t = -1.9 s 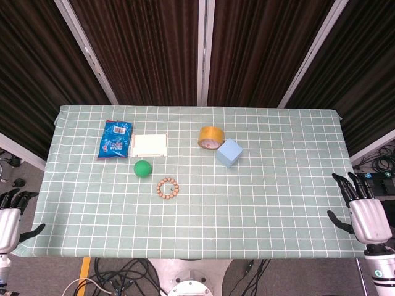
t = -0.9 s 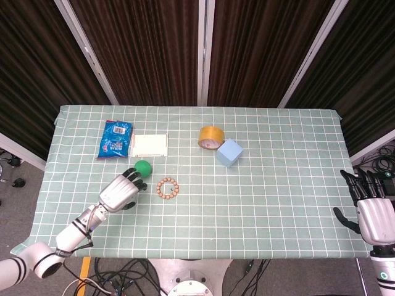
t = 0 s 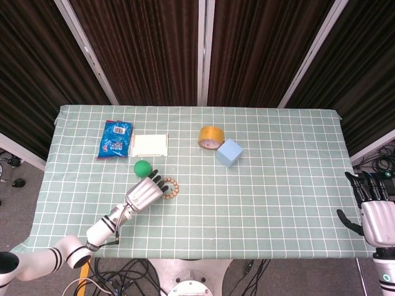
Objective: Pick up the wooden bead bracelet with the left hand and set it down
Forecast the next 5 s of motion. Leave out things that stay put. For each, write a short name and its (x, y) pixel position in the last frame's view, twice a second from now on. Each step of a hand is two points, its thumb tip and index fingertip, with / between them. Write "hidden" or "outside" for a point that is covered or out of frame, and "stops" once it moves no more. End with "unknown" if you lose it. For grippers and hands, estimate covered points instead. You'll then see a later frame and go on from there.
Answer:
wooden bead bracelet: (167, 188) (167, 188) (167, 188) (165, 193) (164, 197) (164, 197) (162, 190) (156, 180) (151, 174) (145, 173) (143, 174)
left robot hand: (156, 200)/(168, 188) (161, 199)/(172, 191) (162, 199)/(172, 192) (163, 200)/(168, 194) (164, 200)/(165, 194) (163, 196)/(164, 193) (157, 183)/(160, 196) (144, 170)/(154, 191) (134, 164)/(150, 187) (131, 163)/(144, 185) (135, 166)/(140, 186)
right robot hand: (338, 210)/(345, 172) (339, 210)/(347, 172) (341, 210)/(349, 172) (342, 210)/(352, 172) (343, 210)/(354, 173) (344, 210)/(356, 173) (343, 209)/(355, 173) (342, 210)/(353, 173) (341, 210)/(351, 174) stops

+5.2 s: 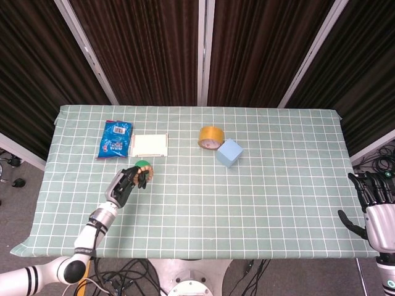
wooden bead bracelet: (143, 175) (145, 176) (147, 175) (149, 173) (149, 173) (149, 173) (149, 173) (149, 173) (148, 172) (150, 171) (149, 168)
left robot hand: (138, 168)/(139, 187) (141, 170)/(141, 188) (142, 169)/(145, 187) (143, 168)/(150, 184) (145, 168)/(150, 183) (145, 170)/(150, 183) (145, 172)/(151, 185) (145, 172)/(151, 185) (143, 169)/(151, 184) (145, 168)/(152, 180) (145, 166)/(156, 177)

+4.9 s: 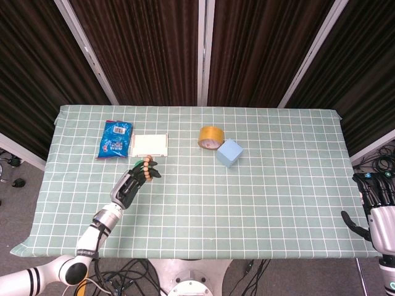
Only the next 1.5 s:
wooden bead bracelet: (148, 168) (152, 173) (156, 186) (151, 202)
left robot hand: (144, 165)/(155, 176) (147, 170)/(158, 181) (145, 185)/(154, 183) (138, 187)/(136, 160)
right robot hand: (342, 212)/(353, 175) (341, 212)/(351, 175) (338, 212)/(347, 176) (336, 215)/(344, 176)

